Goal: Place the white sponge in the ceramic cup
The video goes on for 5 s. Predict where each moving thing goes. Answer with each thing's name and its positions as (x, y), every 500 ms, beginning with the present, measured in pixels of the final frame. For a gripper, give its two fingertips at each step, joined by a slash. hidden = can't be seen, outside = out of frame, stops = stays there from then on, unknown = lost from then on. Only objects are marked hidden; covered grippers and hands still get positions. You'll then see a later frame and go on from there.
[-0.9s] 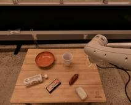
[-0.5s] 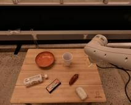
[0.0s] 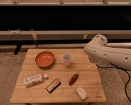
robot's right gripper: (87, 66)/(101, 59) (87, 66)/(101, 59) (87, 66)/(101, 59) (87, 68)/(100, 60) (86, 79)/(97, 69) (82, 92)/(92, 80) (74, 98)/(85, 86) (73, 97)/(84, 87) (74, 95)/(85, 86) (75, 95)/(84, 86) (77, 92)/(81, 89)

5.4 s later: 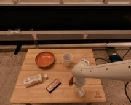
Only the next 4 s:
white sponge: (80, 91) (75, 76) (66, 60) (67, 54) (69, 51) (67, 55) (67, 55) (67, 55) (68, 58)
robot's right gripper: (78, 88)/(78, 87) (72, 73)/(73, 73) (62, 58)/(63, 57) (63, 49)/(64, 48) (67, 49)/(67, 48) (65, 52)/(65, 51) (62, 55)/(67, 50) (60, 57)/(68, 49) (61, 56)/(69, 47)

